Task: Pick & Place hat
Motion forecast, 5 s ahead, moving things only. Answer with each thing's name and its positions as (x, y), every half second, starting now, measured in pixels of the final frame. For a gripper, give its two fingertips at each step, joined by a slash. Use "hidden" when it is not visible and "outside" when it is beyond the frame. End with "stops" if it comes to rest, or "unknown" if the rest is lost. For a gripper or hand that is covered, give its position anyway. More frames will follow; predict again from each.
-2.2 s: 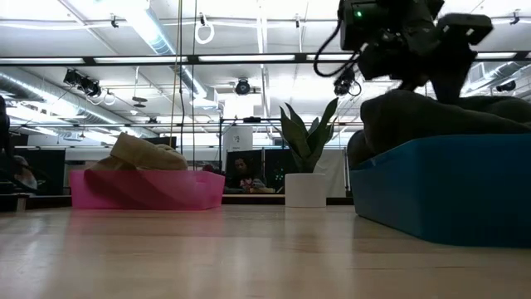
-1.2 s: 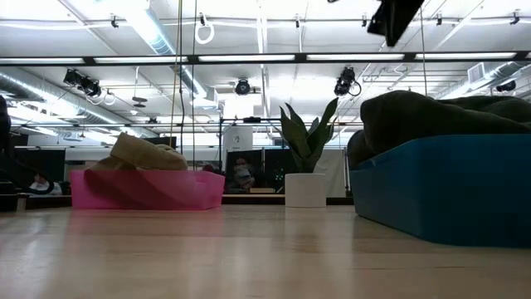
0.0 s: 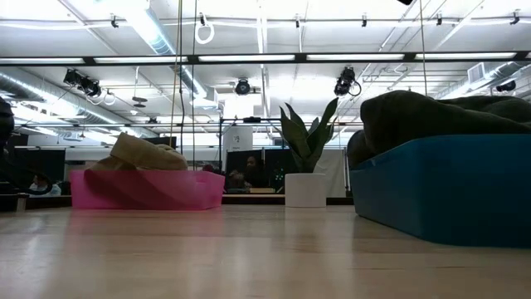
robot's left gripper: outside outside outside outside outside outside (128, 9)/(128, 9) (138, 36)/(138, 36) (139, 83)/(139, 83) stops

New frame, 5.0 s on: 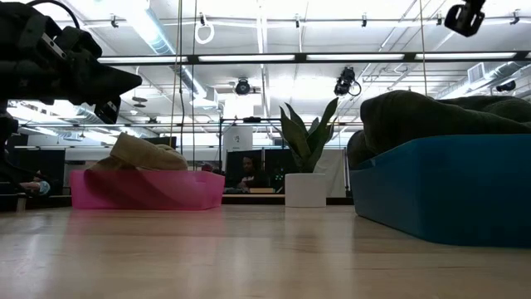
robot's right gripper: outside outside outside (445, 14)/(445, 14) (436, 59)/(436, 59) (435, 74)/(434, 75) stops

